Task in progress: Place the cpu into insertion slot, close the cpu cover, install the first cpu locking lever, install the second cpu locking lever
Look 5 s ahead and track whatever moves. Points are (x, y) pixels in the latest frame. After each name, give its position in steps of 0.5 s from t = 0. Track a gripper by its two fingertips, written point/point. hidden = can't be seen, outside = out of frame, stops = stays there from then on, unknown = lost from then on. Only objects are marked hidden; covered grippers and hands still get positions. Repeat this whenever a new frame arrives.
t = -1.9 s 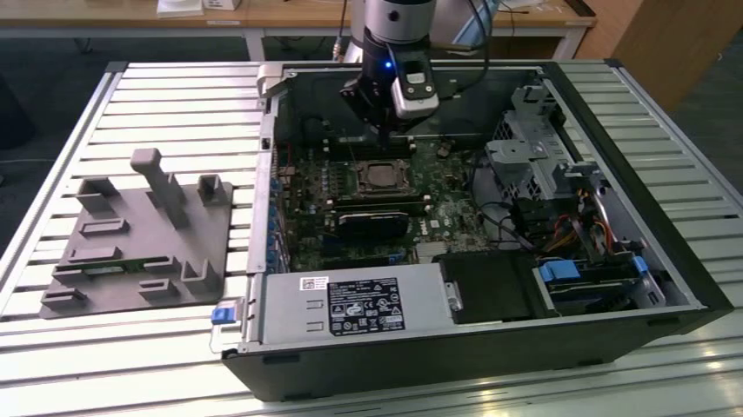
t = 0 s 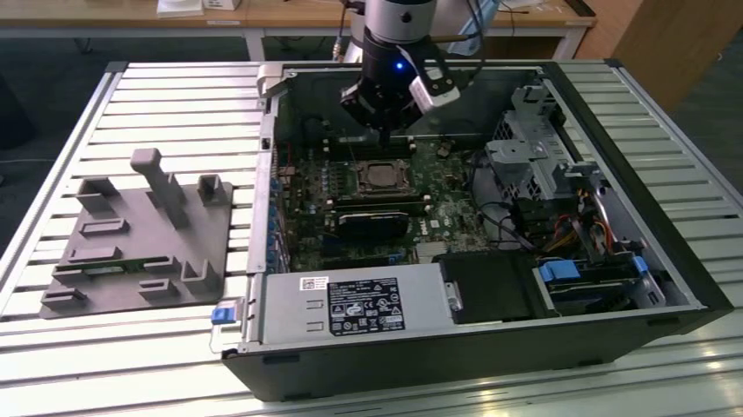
gripper: (382, 151)/(382, 151) (374, 152)/(373, 152) (364, 152)/(363, 152) (355, 152)/(355, 152) (349, 153)/(349, 153) (346, 152)/(346, 152) (345, 152)/(344, 152) (343, 151)/(343, 151) stops

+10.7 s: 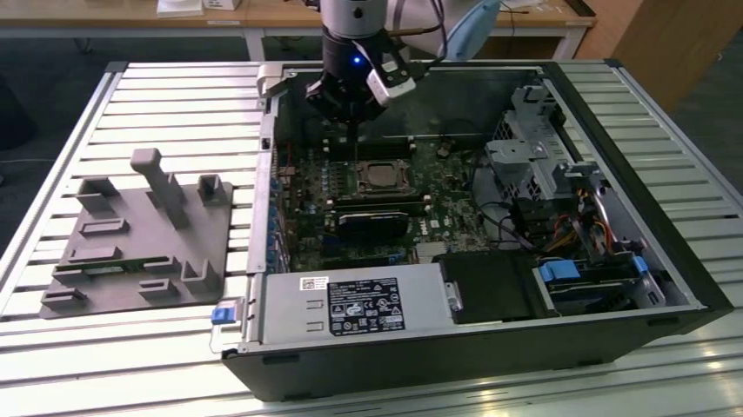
metal CPU locking lever: (356, 147) (365, 149) (373, 151) stops
gripper: (352, 144)/(352, 144) (355, 144)/(355, 144) (357, 143)/(357, 143) (358, 141)/(358, 141) (359, 141)/(359, 141) (359, 143)/(359, 143) (361, 144)/(361, 144) (364, 145)/(363, 145) (364, 148)/(364, 148) stops

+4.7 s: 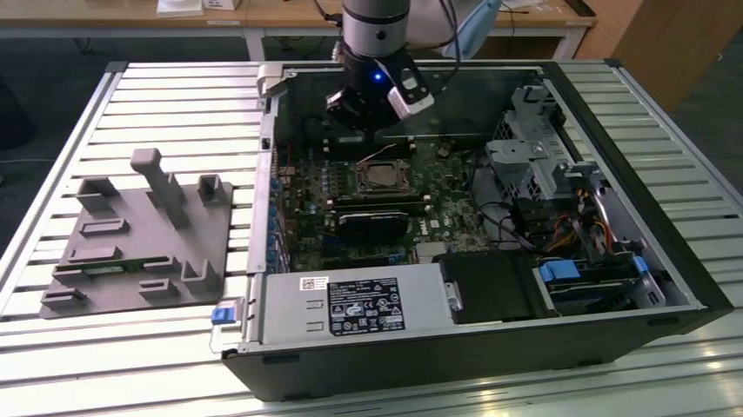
gripper: (368, 149)/(368, 149) (371, 150)/(371, 150) (374, 151)/(373, 151) (376, 152)/(376, 152) (378, 152)/(378, 152) (380, 152)/(379, 152) (381, 152)/(381, 152) (382, 153)/(382, 153) stops

